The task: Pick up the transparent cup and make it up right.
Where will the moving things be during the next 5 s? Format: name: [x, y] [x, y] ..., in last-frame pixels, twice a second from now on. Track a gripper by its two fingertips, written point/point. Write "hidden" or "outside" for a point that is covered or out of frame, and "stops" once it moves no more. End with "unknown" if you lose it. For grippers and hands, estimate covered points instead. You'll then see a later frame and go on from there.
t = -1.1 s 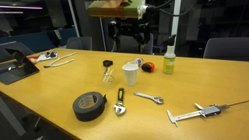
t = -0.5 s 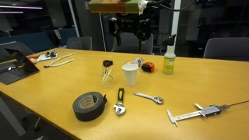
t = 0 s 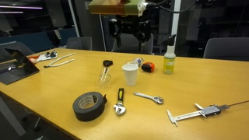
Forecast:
transparent plastic cup: [104, 78] [103, 78] [104, 78] [105, 78] [106, 79] [107, 79] [108, 79] [109, 79] [110, 79] stops
gripper: [140, 51]/[120, 47] [134, 50]/[119, 45] [120, 46]/[111, 42] [113, 49]/[108, 47] [108, 56]/[105, 55] [109, 60]/[106, 62] [116, 61]/[114, 62] [115, 66]/[114, 68] [113, 67]/[113, 71] [114, 69]/[113, 72] [114, 71]/[114, 71]

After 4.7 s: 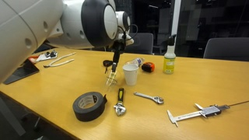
transparent plastic cup: [111, 80] [111, 81] [115, 67] [120, 52] hidden hidden hidden hidden [124, 59] stops
gripper: [114, 70]/[114, 72] [114, 71]/[113, 71] [117, 66]/[117, 66] [121, 45]/[121, 45] [126, 40]/[126, 40] [129, 46]/[129, 45] [127, 58]/[127, 57] [124, 58]/[125, 57] [123, 59]/[123, 57] stops

